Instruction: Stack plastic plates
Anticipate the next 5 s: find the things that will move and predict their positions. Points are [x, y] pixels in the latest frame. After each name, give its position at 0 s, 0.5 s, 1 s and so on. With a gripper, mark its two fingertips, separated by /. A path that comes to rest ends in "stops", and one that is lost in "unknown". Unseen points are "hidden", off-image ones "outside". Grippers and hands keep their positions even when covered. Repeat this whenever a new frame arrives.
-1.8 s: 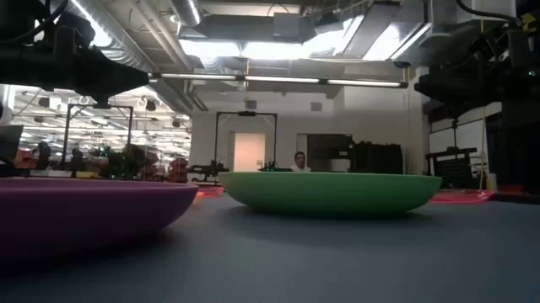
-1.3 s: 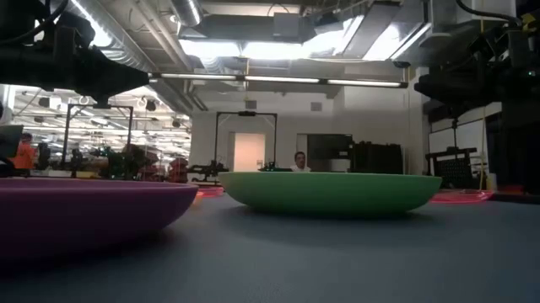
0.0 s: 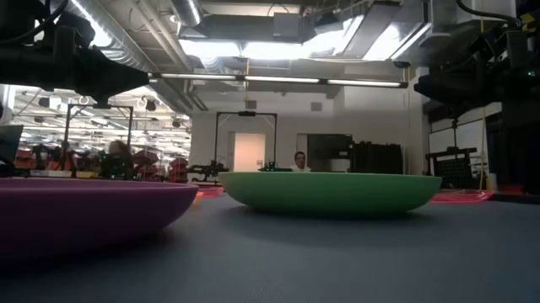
robot's left gripper: [148, 79]/[147, 76] [148, 79]/[147, 76] [148, 81]/[148, 77] [143, 94]/[147, 85] [147, 89]/[149, 77] [160, 53]/[159, 36] [187, 33]/[187, 10] [56, 75]/[57, 51] outside outside outside

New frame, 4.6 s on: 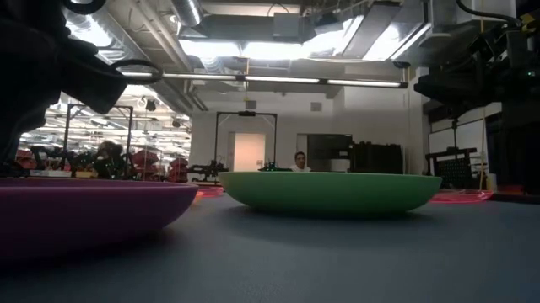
purple plastic plate: [81, 215] [76, 215] [68, 172] [133, 65] [210, 61] [284, 86] [327, 110] [325, 131] [326, 155] stops
robot's left gripper: outside outside outside [56, 123]/[56, 122] [218, 117]/[218, 116] [252, 133]/[252, 133] [259, 147]/[259, 147] [256, 152]/[256, 151] [254, 174]/[255, 173] [253, 176]/[254, 175] [251, 178]/[251, 177]

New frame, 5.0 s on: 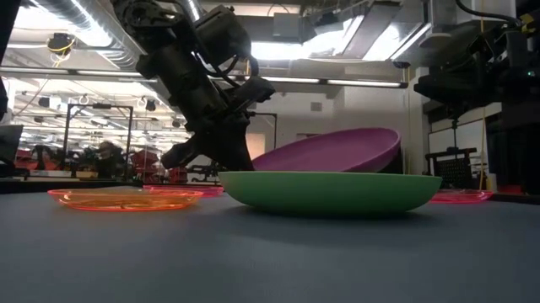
robot's left gripper: [251, 178]/[251, 177] [248, 179]/[254, 175] [249, 179]/[256, 174] [256, 135]/[262, 128] [259, 116]/[264, 110] stops
robot's right gripper: [418, 89]/[414, 95] [418, 89]/[414, 95] [418, 89]/[414, 95] [416, 90]/[413, 96] [418, 46]/[414, 62] [373, 77]/[381, 86] [344, 121]/[354, 128] [347, 156]/[356, 160] [348, 175]/[358, 179] [350, 193]/[360, 196] [350, 194]/[360, 198]

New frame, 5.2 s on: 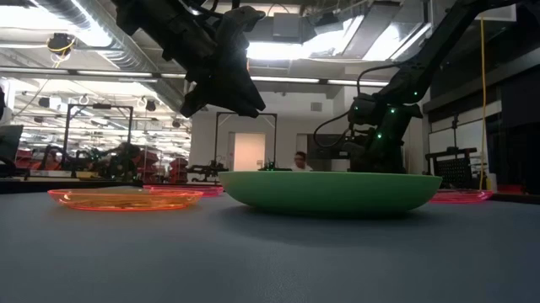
grey-green plastic plate: hidden hidden hidden hidden [310, 137] [312, 125] [315, 113] [324, 149] [325, 165] [328, 172] [327, 172]
robot's left gripper: [258, 114]/[263, 109] [258, 114]/[263, 109] [258, 114]/[263, 109] [257, 116]/[261, 110] [250, 119]/[254, 114] [202, 122]/[204, 118] [184, 110]/[183, 105] [178, 105]/[177, 99] stops
robot's right gripper: [351, 195]/[359, 198] [354, 196]/[356, 197] [354, 196]/[354, 196] [338, 172]/[338, 172] [322, 135]/[322, 135] [312, 129]/[312, 129] [309, 125]/[309, 125] [314, 150]/[314, 150] [312, 162]/[312, 162] [314, 169]/[314, 169] [314, 168]/[314, 169]

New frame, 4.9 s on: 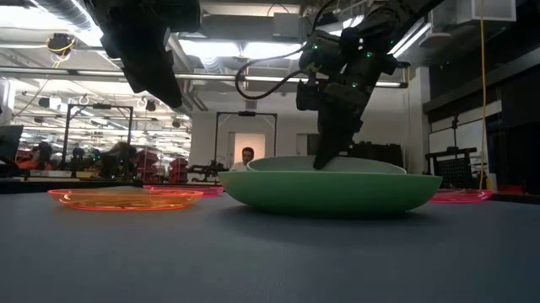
robot's left gripper: [179, 105]/[178, 100] [179, 105]/[178, 100] [180, 105]/[179, 100] [183, 106]/[182, 101] [200, 112]/[202, 109] [209, 122]/[212, 120] [209, 128]/[213, 128] [206, 146]/[213, 146] [200, 165]/[208, 167] [205, 163]/[213, 164] [208, 176]/[215, 178]
robot's right gripper: [314, 169]/[314, 169] [314, 168]/[314, 170] [314, 168]/[314, 170] [314, 170]/[314, 171] [314, 170]/[314, 171] [314, 146]/[314, 147] [346, 115]/[346, 117] [386, 131]/[386, 132] [403, 154]/[403, 155] [395, 151]/[396, 152] [395, 151]/[396, 152]

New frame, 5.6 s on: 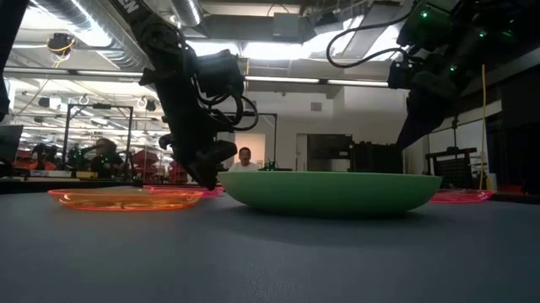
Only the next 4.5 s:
translucent pink plate: [184, 191] [184, 191] [184, 191] [185, 187] [186, 184] [208, 170] [234, 153] [261, 136] [284, 132] [306, 128]
robot's left gripper: [205, 183]/[212, 187] [205, 184]/[212, 187] [202, 192]/[209, 197] [203, 195]/[207, 198] [205, 196]/[205, 196] [212, 183]/[212, 183] [234, 161]/[234, 161] [277, 112]/[277, 112] [301, 74]/[301, 74] [324, 68]/[324, 68]

